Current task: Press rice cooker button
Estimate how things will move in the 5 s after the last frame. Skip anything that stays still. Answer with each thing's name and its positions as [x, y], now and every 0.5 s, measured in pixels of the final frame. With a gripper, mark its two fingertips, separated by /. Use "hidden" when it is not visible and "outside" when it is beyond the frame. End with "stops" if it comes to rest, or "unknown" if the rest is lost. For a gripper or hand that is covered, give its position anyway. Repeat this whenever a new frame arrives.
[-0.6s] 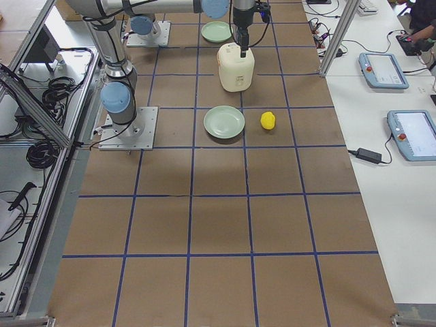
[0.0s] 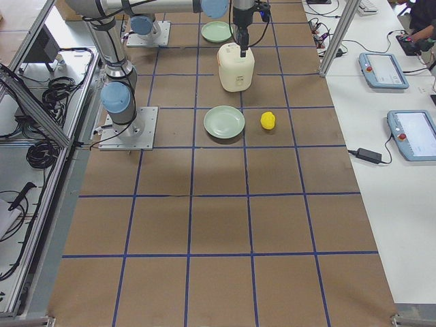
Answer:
cream rice cooker lid: [236, 55] [236, 55] [236, 55] [236, 55] [236, 55] [236, 55] [236, 55] [236, 55] [236, 53] [236, 51] [234, 44]
black robot gripper: [243, 57]/[243, 56] [241, 54]/[241, 52] [239, 50]/[239, 49] [238, 50]/[238, 48] [239, 52]/[239, 51] [240, 54]/[240, 53] [240, 57]/[240, 55] [239, 59]/[239, 57] [240, 59]/[240, 57] [240, 56]/[240, 55] [243, 53]/[243, 51]

